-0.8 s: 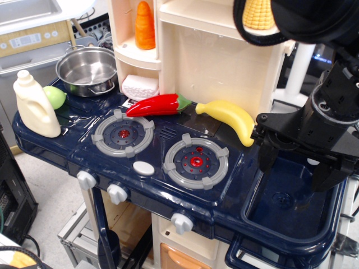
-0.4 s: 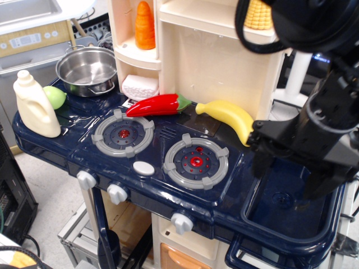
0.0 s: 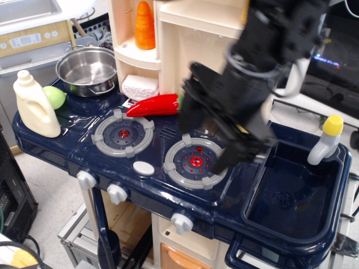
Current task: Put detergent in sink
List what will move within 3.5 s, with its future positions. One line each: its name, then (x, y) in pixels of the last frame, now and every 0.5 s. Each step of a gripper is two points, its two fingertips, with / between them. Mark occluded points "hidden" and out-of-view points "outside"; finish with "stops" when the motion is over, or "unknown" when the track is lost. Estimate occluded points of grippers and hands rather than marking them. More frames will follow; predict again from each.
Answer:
cream detergent bottle: (36, 108) (36, 108) (36, 108) (36, 108) (36, 106) (69, 115) (124, 131) (168, 143)
black robot gripper: (183, 132)/(215, 173) (108, 122)/(137, 116) (57, 112)/(88, 80) (40, 109)/(72, 81) (26, 111)/(54, 83) (64, 121)/(86, 97) (130, 137)/(146, 119) (182, 149)/(194, 137)

